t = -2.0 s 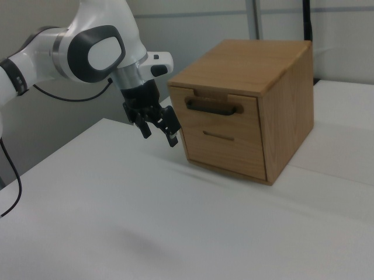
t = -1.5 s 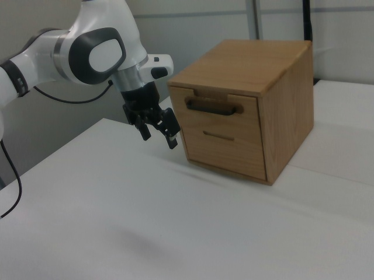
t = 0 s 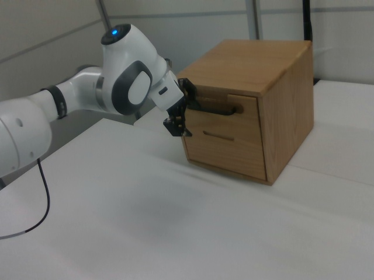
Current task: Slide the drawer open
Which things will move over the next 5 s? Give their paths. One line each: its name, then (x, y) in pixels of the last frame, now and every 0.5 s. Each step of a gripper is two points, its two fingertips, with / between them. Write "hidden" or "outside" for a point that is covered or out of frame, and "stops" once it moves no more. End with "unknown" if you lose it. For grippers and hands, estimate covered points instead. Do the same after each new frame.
wooden drawer with black handle: (216, 115) (216, 115) (216, 115) (212, 118) (206, 124) (199, 131) (193, 139) (188, 144) (187, 146) stops
gripper: (193, 135)/(201, 108) (210, 125)/(214, 101) (217, 117)/(218, 107) (218, 118)/(219, 115) (202, 128)/(203, 126) (185, 143)/(185, 141) (169, 157)/(170, 154) (156, 166)/(157, 164) (141, 168)/(146, 155) (130, 177)/(136, 149) (122, 174)/(109, 156)

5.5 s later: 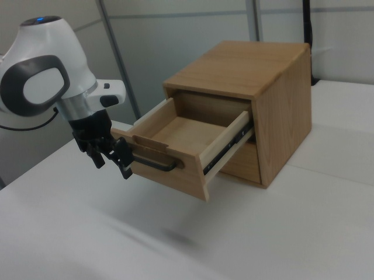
gripper: (130, 177)/(105, 168) (132, 171)/(106, 162) (138, 171)/(113, 162) (138, 166)/(113, 157) (143, 155)/(118, 148) stops

